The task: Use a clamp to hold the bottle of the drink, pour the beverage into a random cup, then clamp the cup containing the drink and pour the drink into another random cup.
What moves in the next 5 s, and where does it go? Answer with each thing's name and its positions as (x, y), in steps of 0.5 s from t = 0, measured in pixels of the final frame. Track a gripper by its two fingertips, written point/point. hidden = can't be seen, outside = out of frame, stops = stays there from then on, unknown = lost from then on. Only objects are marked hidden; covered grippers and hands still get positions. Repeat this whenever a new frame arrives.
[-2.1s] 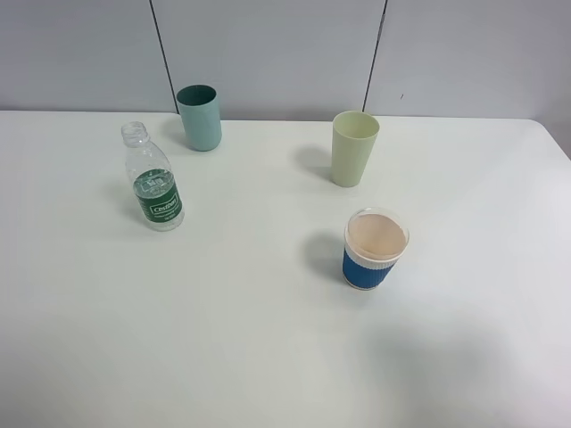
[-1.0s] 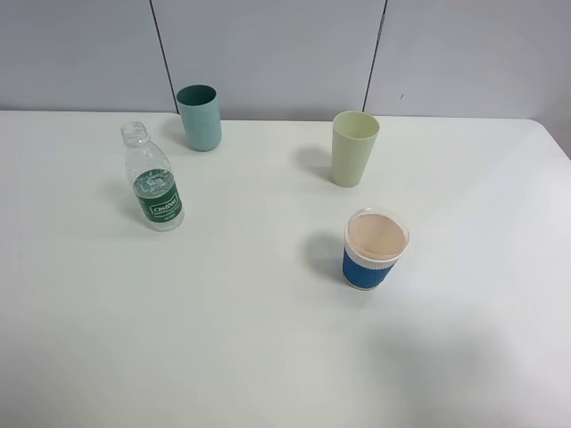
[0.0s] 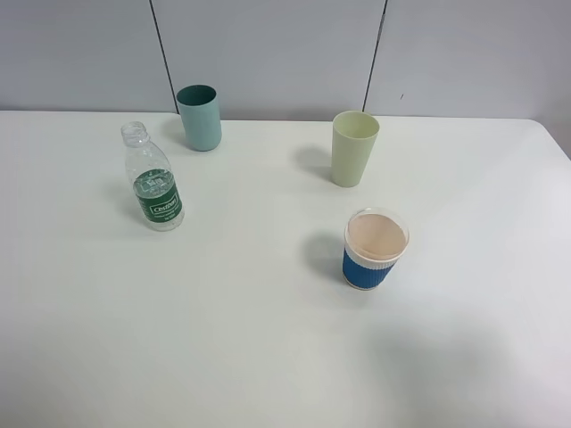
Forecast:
black robot gripper: outside outside outside outside (538, 131)/(538, 125) (493, 121)/(493, 116) (455, 136)/(455, 131) (430, 152)/(440, 140) (406, 163)/(429, 144) (381, 175)/(418, 148) (364, 178)/(398, 146)

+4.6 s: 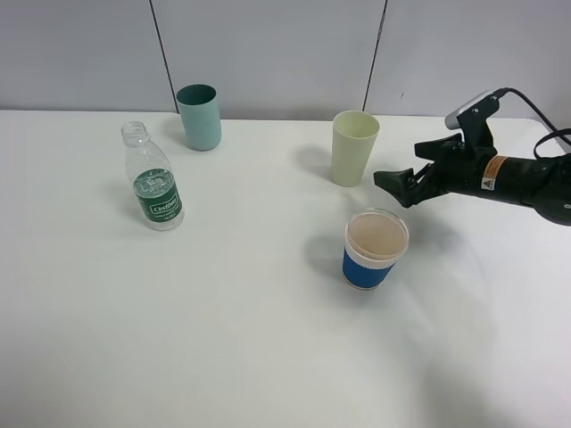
pale green cup: (353, 148) (353, 148) (353, 148) (353, 148) (355, 148) (357, 149) (361, 151) (365, 132) (364, 115) (354, 114) (367, 99)
black robot gripper: (375, 178)/(415, 149) (360, 178)/(392, 145) (347, 171)/(372, 136) (332, 171)/(357, 130) (333, 165)/(354, 132) (334, 158)/(351, 134) (338, 160)/(353, 136) (343, 147)/(356, 115) (344, 136)/(355, 100) (335, 140)/(345, 98) (347, 128)/(357, 81)

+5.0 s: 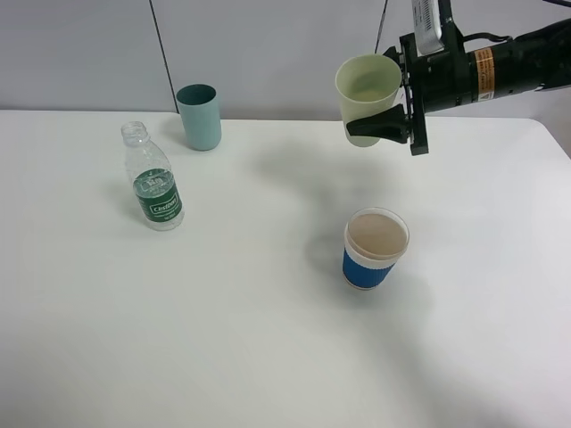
pale green cup: (367, 99) (377, 116) (386, 130) (386, 133) (383, 137) (379, 139) (378, 138) (377, 137) stops
black robot gripper: (347, 128)/(357, 81) (358, 150)/(363, 95) (367, 169)/(366, 107) (368, 169)/(361, 110) (366, 170)/(354, 114) (365, 168)/(348, 113) (366, 161)/(346, 110) (367, 159)/(344, 109) (367, 156)/(343, 109) (368, 153)/(342, 109) (368, 150)/(341, 110)

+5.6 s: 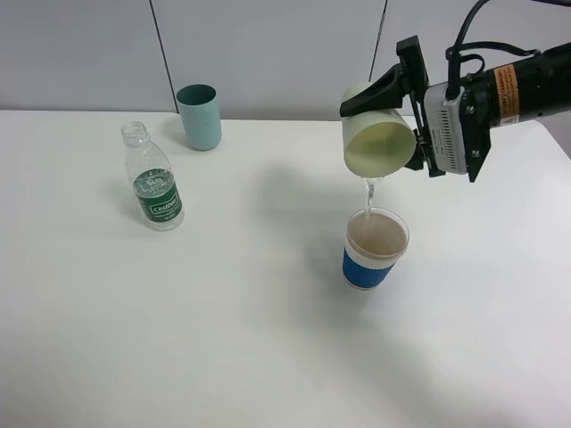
pale green cup: (376, 131) (375, 129) (374, 127) (375, 129) (377, 48) (404, 61) (397, 85) (388, 110) (382, 133) (382, 142) (382, 143)
black robot gripper: (368, 146)/(340, 111) (369, 140)/(340, 114) (371, 134)/(340, 117) (369, 139)/(340, 114) (345, 86)/(363, 25) (371, 67)/(408, 47) (365, 90)/(402, 73) (358, 114)/(393, 99) (353, 136)/(387, 122) (354, 144)/(388, 130) (344, 147)/(392, 120)

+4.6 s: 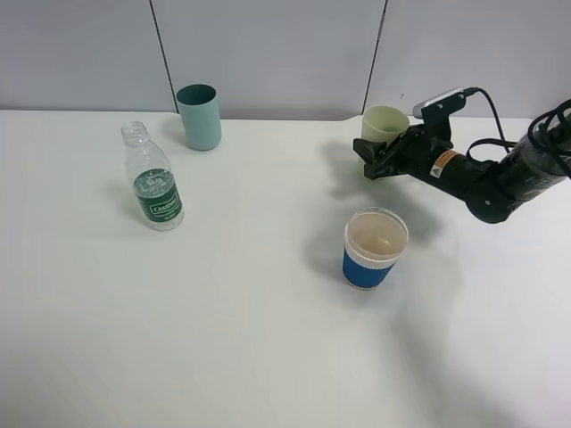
black robot gripper: (354, 145)/(388, 131) (344, 145)/(394, 117) (381, 92)/(424, 70) (458, 45)/(468, 36) (516, 9)/(517, 6) outside outside outside outside outside outside

